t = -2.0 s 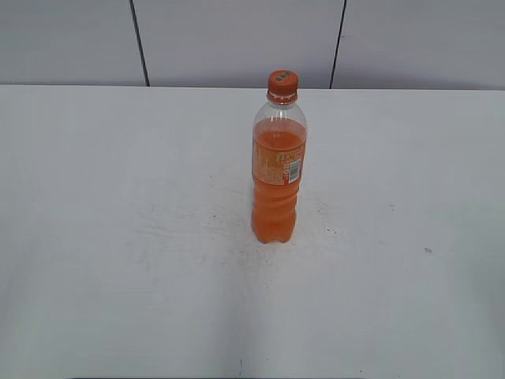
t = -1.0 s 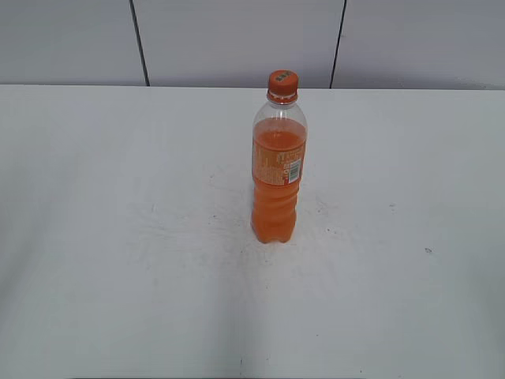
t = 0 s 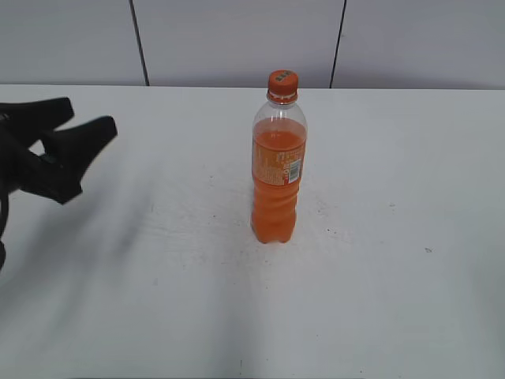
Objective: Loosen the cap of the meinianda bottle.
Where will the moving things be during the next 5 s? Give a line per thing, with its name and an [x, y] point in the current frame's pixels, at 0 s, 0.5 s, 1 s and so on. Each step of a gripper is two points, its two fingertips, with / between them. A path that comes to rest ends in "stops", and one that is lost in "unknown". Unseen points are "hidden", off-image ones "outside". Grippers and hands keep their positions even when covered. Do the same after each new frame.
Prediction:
robot's left gripper: [77, 104]/[107, 118] [160, 173]/[173, 197] [225, 163]/[231, 204] [284, 174]/[289, 212] [305, 182]/[308, 204] stops
robot's right gripper: outside outside outside outside outside outside outside outside outside outside [461, 34]/[502, 46]

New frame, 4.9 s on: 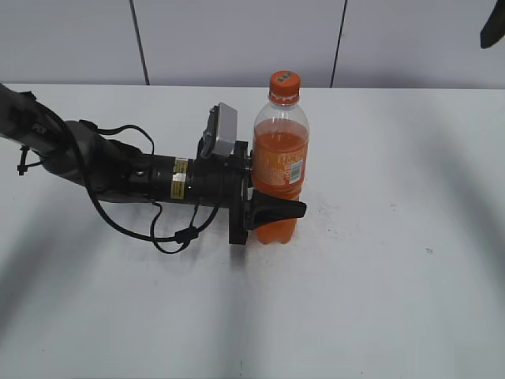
orange bottle cap: [285, 84] [285, 85] [285, 85] [285, 85] [285, 85] [284, 86] [284, 86] [283, 85] [290, 69] [340, 37] hidden
robot's right gripper: [481, 44]/outside [349, 37]/[390, 49] [272, 52]/[313, 62] [262, 85]/[302, 93] [270, 86]/[295, 91] [269, 93]/[287, 87] [274, 98]/[281, 82] [279, 100]/[276, 81] [283, 87]/[280, 66] [310, 30]/[320, 13] [416, 100]/[436, 94]

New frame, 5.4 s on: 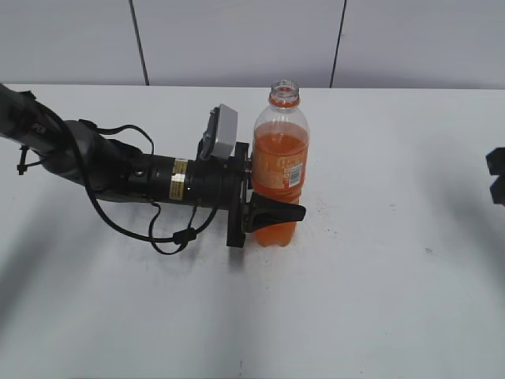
orange bottle cap: hidden hidden [474, 242] [467, 247] [463, 250] stops
robot's left gripper: [305, 185]/[308, 208] [305, 186]/[308, 208] [305, 186]/[308, 209] [306, 189]/[307, 212] [305, 188]/[307, 219] [309, 162]/[310, 202] [315, 109]/[317, 151] [309, 20]/[312, 68] outside outside [30, 62]/[82, 68]
robot's right gripper: [499, 199]/outside [468, 236]/[488, 237] [462, 247]/[481, 248] [452, 248]/[490, 252] [456, 204]/[495, 209] [470, 171]/outside [486, 131]/outside [495, 108]/outside outside outside outside

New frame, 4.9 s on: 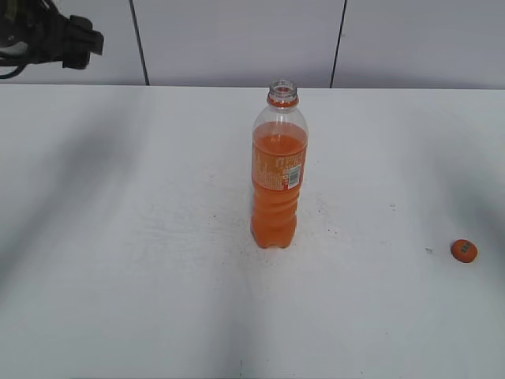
robot's left gripper: [32, 45]/[83, 52] outside/[32, 104] outside outside outside stops

